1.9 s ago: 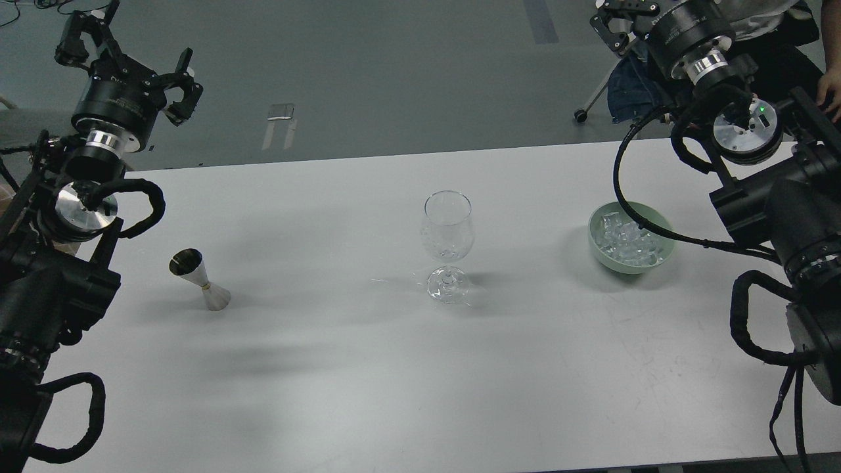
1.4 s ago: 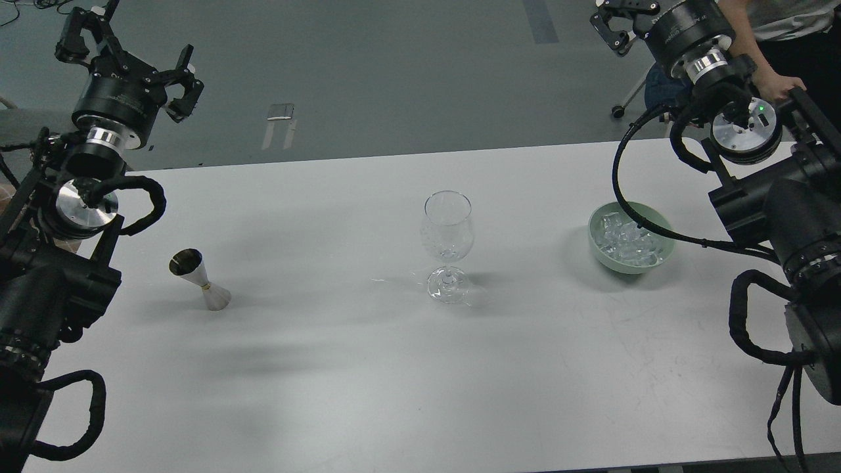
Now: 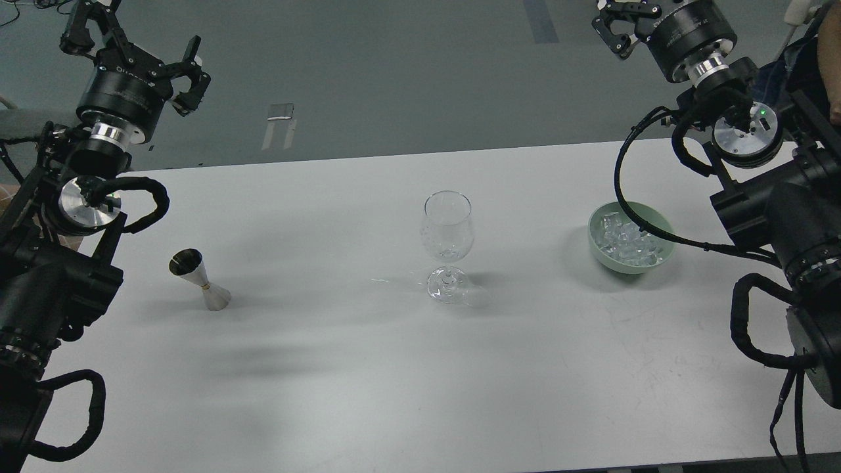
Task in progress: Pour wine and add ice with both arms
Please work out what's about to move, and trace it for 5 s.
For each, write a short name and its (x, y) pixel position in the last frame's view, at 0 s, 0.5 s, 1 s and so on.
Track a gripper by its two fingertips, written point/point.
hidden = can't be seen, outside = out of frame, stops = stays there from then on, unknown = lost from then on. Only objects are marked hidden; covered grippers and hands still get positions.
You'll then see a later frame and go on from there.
robot's left gripper: outside/(192, 37) (96, 18)/(169, 64) (21, 87)/(114, 132) (66, 221)/(147, 244) (113, 303)/(185, 313) (121, 306)/(180, 310) (145, 298)/(175, 300) (151, 297)/(190, 300) (175, 302)/(209, 307) (180, 288)/(213, 293) (184, 280)/(217, 285)
robot's right gripper: outside outside/(629, 4) outside/(631, 0) outside/(642, 3) outside/(641, 6) outside/(648, 14) outside/(668, 5) outside/(674, 18) outside/(674, 28) outside/(681, 28) outside/(681, 31)

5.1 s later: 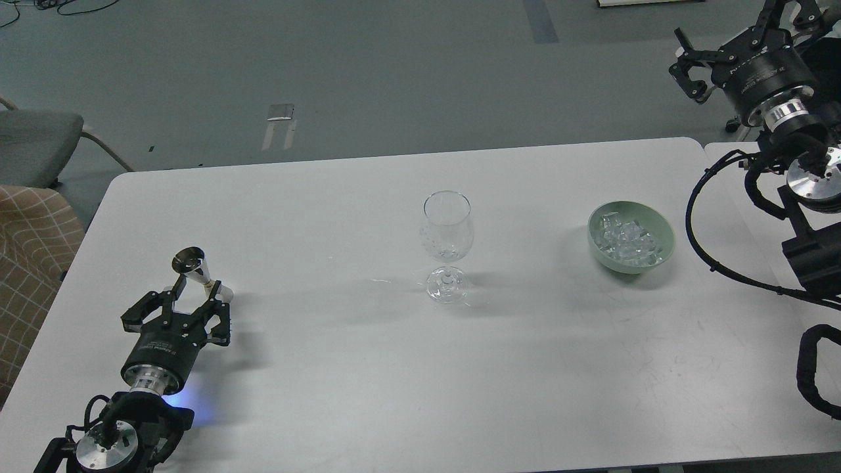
steel jigger: (201, 276) (201, 276) (200, 275) (198, 275) (198, 273) (198, 271) (193, 259) (187, 226) (209, 182) (267, 149) (305, 137)
robot's left gripper: (184, 278)/(216, 284) (181, 276)/(213, 281) (181, 264)/(213, 269) (186, 262)/(212, 266) (189, 263)/(210, 266) (196, 263)/(201, 263) (192, 253)/(195, 254) (189, 221)/(189, 221) (218, 176)/(218, 176) (280, 144)/(280, 144) (315, 139)/(315, 139)
robot's right gripper: outside/(681, 32) outside/(681, 31) outside/(682, 32) outside/(684, 33) outside/(685, 34) outside/(686, 33) outside/(691, 30) outside/(697, 27) outside/(700, 28) outside/(710, 33) outside/(714, 33)

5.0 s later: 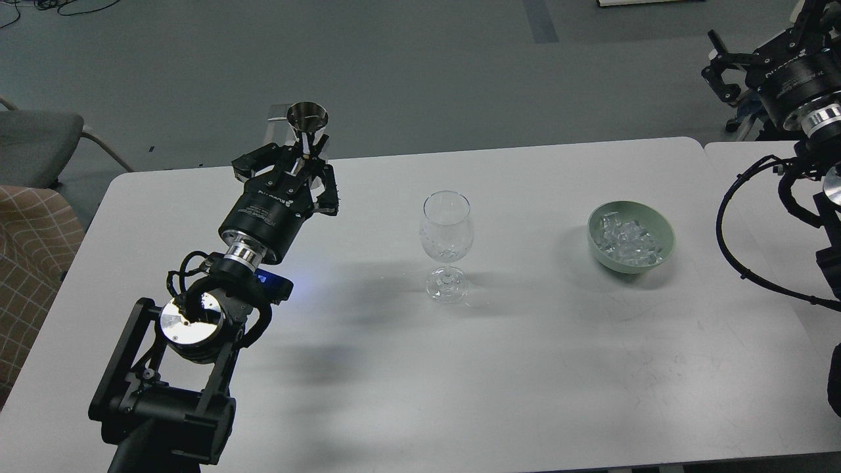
steel jigger: (309, 137) (343, 138) (373, 154) (390, 164) (391, 167) (394, 166) (402, 168) (405, 160) (410, 151) (409, 154) (402, 156)
robot's left gripper: (316, 137)/(316, 137) (352, 138)/(352, 138) (382, 152)/(382, 152) (398, 162)/(398, 162) (398, 164)/(398, 164) (406, 163)/(406, 163) (410, 162)/(410, 162) (412, 150)/(412, 150) stops
robot's right gripper: outside/(714, 33) outside/(716, 35) outside/(720, 36) outside/(720, 37) outside/(721, 36) outside/(723, 35) outside/(723, 36) outside/(722, 37) outside/(728, 32) stops

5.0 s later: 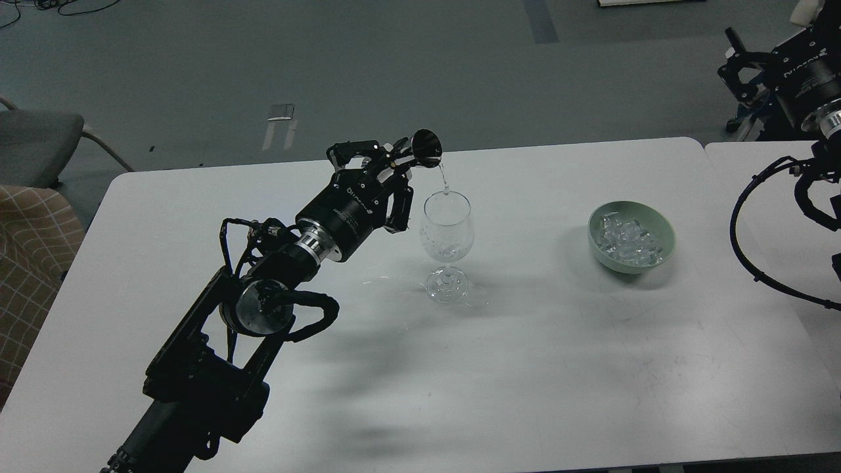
steel jigger: (402, 156) (399, 158) (400, 160) (403, 158) (395, 160) (393, 159) (398, 157) (403, 152) (394, 143) (392, 137) (400, 134)
robot's left gripper: (410, 147)/(410, 147) (408, 148)/(408, 148) (409, 148)/(409, 148) (414, 146)/(414, 146) (399, 147)/(399, 147) (400, 145)/(400, 145) (405, 144)/(405, 144) (409, 137)/(409, 137) (397, 123)/(397, 123) (398, 123)/(398, 123) (414, 120)/(414, 120)

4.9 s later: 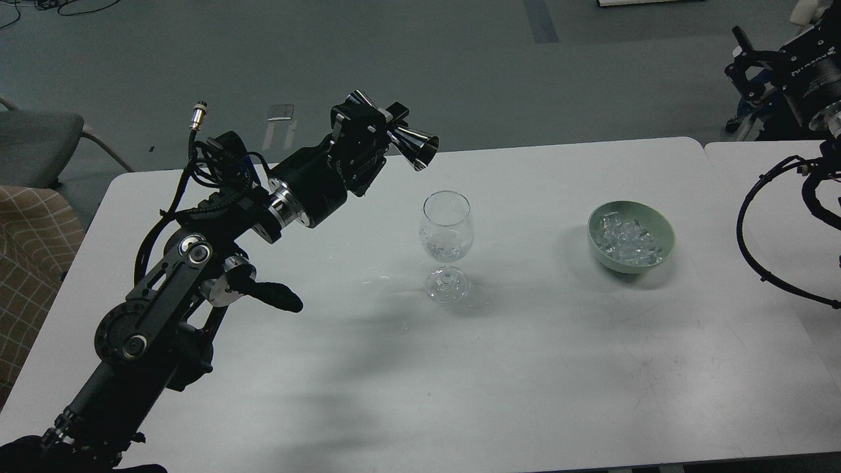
steel jigger: (396, 133) (419, 138) (400, 133) (275, 144) (151, 156) (154, 204) (173, 217) (183, 220) (181, 226) (183, 234) (179, 235)
robot's left gripper: (404, 115)/(404, 115) (427, 123)/(427, 123) (409, 118)/(409, 118) (263, 76)/(263, 76) (129, 140)/(129, 140) (153, 210)/(153, 210) (180, 223)/(188, 224) (174, 215)/(191, 219) (167, 209)/(196, 215) (157, 208)/(200, 217) (134, 186)/(194, 197)
robot's right gripper: outside/(740, 29) outside/(744, 28) outside/(742, 31) outside/(746, 37) outside/(750, 41) outside/(758, 52) stops

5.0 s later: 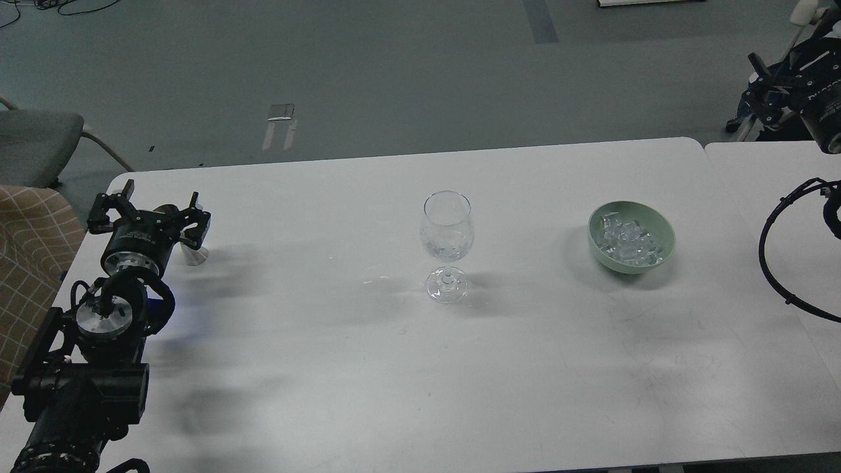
robot's left gripper: (134, 185)/(193, 196) (75, 91)/(149, 111) outside/(186, 23) outside/(214, 39) outside/(193, 22) outside/(159, 15) outside/(165, 5) outside outside outside/(170, 2) outside
robot's right gripper: (832, 3)/(756, 56) outside/(756, 43) outside/(748, 6) (685, 9)/(714, 47) (638, 124)/(682, 132) (651, 163)/(697, 170) (644, 182)/(682, 184) (647, 191)/(670, 193) (630, 214)/(656, 213) (622, 229)/(648, 227) (612, 229)/(637, 228)

